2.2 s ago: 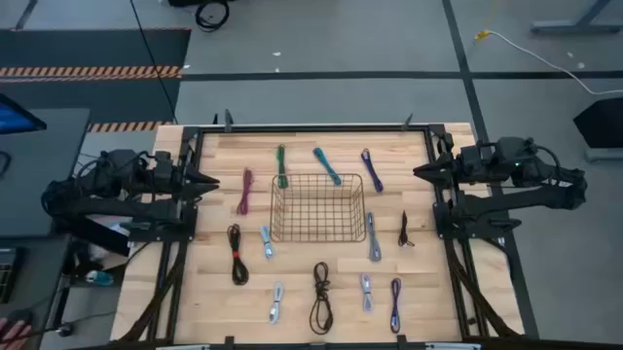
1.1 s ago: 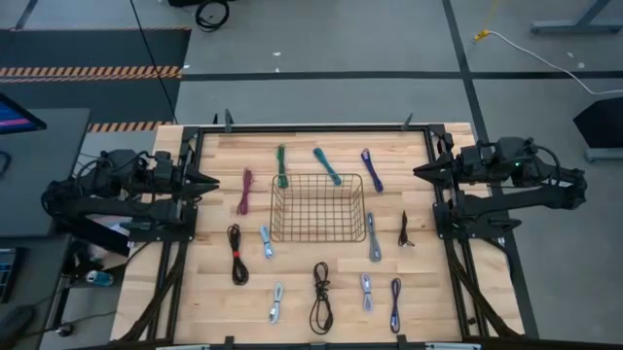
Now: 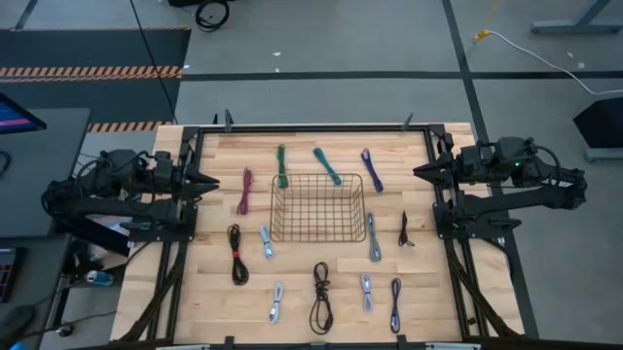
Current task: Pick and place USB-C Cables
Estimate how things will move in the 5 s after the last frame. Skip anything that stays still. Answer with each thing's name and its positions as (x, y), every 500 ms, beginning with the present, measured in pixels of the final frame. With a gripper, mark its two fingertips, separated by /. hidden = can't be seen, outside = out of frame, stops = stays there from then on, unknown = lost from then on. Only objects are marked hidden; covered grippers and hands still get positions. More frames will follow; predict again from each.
robot's left gripper: (221, 182)/(221, 186) (220, 180)/(220, 184) (216, 175)/(216, 179) (217, 175)/(216, 179) (217, 172)/(217, 176) (217, 151)/(220, 165) (224, 156)/(230, 166) (231, 165)/(240, 173) (222, 183)/(234, 189) (226, 208)/(239, 215) (223, 222)/(237, 230)
robot's right gripper: (413, 173)/(412, 170) (413, 173)/(412, 170) (443, 145)/(442, 141) (415, 132)/(415, 129) (418, 134)/(417, 131) (426, 127)/(425, 121) (431, 123)/(430, 117) (437, 128)/(434, 115) (440, 132)/(437, 118) stops

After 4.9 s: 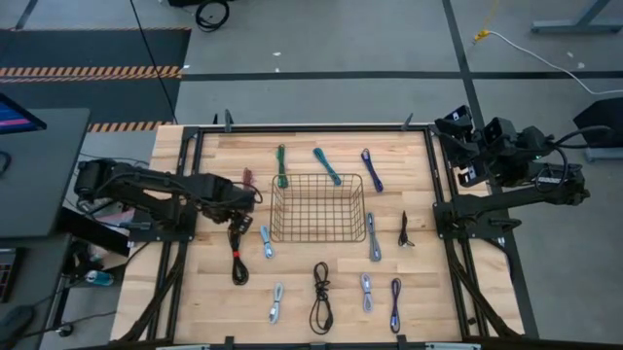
black cable with red strap: (237, 255) (237, 255) (237, 254) (234, 253) (240, 225) (270, 195) (302, 214) (316, 221) (326, 222) stops
robot's left gripper: (222, 220)/(236, 227) (221, 231)/(235, 238) (228, 236)/(242, 242) (235, 236)/(236, 237) (243, 204)/(244, 205) (287, 174)/(287, 175) (318, 207)/(318, 208) (327, 213)/(327, 214) (326, 211)/(325, 217) (307, 198)/(309, 205) (255, 172)/(260, 177)

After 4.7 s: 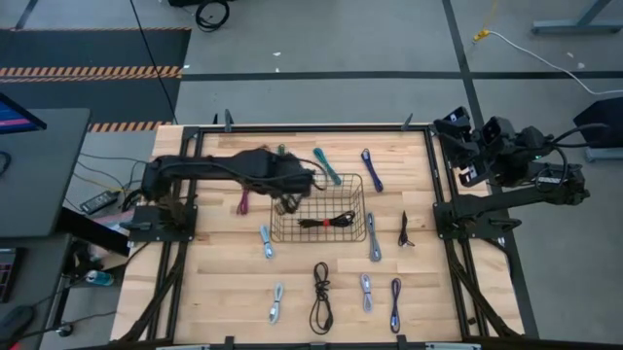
maroon cable: (245, 192) (245, 192) (245, 192) (245, 192) (245, 192) (245, 192) (245, 192) (245, 192) (246, 187) (254, 163) (286, 172)
robot's left gripper: (274, 175)/(277, 181) (237, 176)/(242, 180) (232, 203)/(240, 207) (240, 198)/(253, 202) (240, 194)/(252, 197) (234, 202)/(247, 205) (245, 202)/(257, 204) (247, 203)/(252, 204) (244, 204)/(244, 204) (247, 172)/(248, 172) (273, 174)/(274, 175)

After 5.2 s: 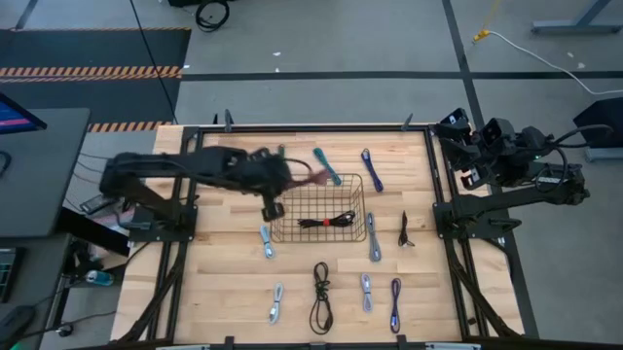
maroon cable: (300, 184) (322, 221) stops
robot's left gripper: (287, 188)/(287, 189) (304, 215)/(304, 216) (305, 212)/(305, 216) (310, 197)/(312, 205) (290, 157)/(293, 167) (261, 148)/(266, 158) (258, 155)/(262, 165) (259, 162)/(262, 173) stops
robot's right gripper: (439, 138)/(434, 125) (439, 138)/(433, 125) (439, 138)/(433, 125) (439, 138)/(433, 125) (407, 151)/(406, 142) (407, 200)/(414, 195) (408, 235)/(417, 229) (407, 243)/(420, 240) (403, 249)/(418, 246) (399, 247)/(413, 244) (396, 245)/(408, 242)

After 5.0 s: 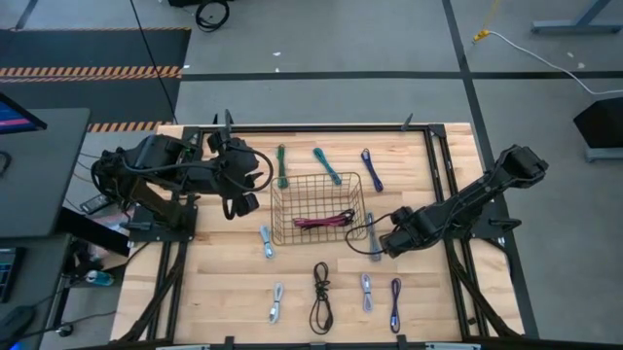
small black cable: hidden hidden hidden (348, 182) hidden hidden hidden hidden (339, 212) (339, 212) hidden
robot's left gripper: (259, 163)/(263, 173) (259, 163)/(263, 173) (259, 163)/(263, 173) (259, 165)/(263, 176) (259, 171)/(263, 181) (259, 171)/(263, 181) (259, 171)/(263, 181) (259, 171)/(263, 181) (258, 158)/(262, 168) (257, 147)/(262, 156) (257, 147)/(262, 156)
robot's right gripper: (396, 245)/(408, 242) (399, 245)/(400, 245) (367, 223)/(368, 223) (353, 214)/(353, 213) (338, 220)/(338, 219) (348, 228)/(348, 227) (341, 229)/(340, 227) (337, 216)/(336, 207) (348, 155)/(352, 145) (372, 168)/(374, 159) (348, 208)/(351, 198)

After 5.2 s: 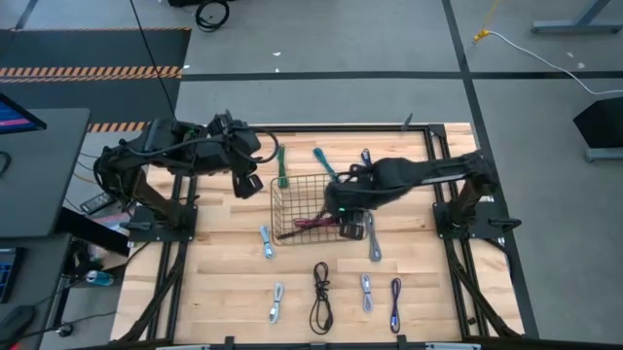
robot's right gripper: (343, 211)/(344, 202) (336, 216)/(337, 208) (337, 222)/(338, 214) (335, 220)/(336, 213) (336, 221)/(337, 214) (338, 224)/(339, 217) (336, 220)/(336, 217) (319, 206)/(319, 206) (321, 196)/(321, 196) (332, 205)/(332, 205) (321, 204)/(325, 202)

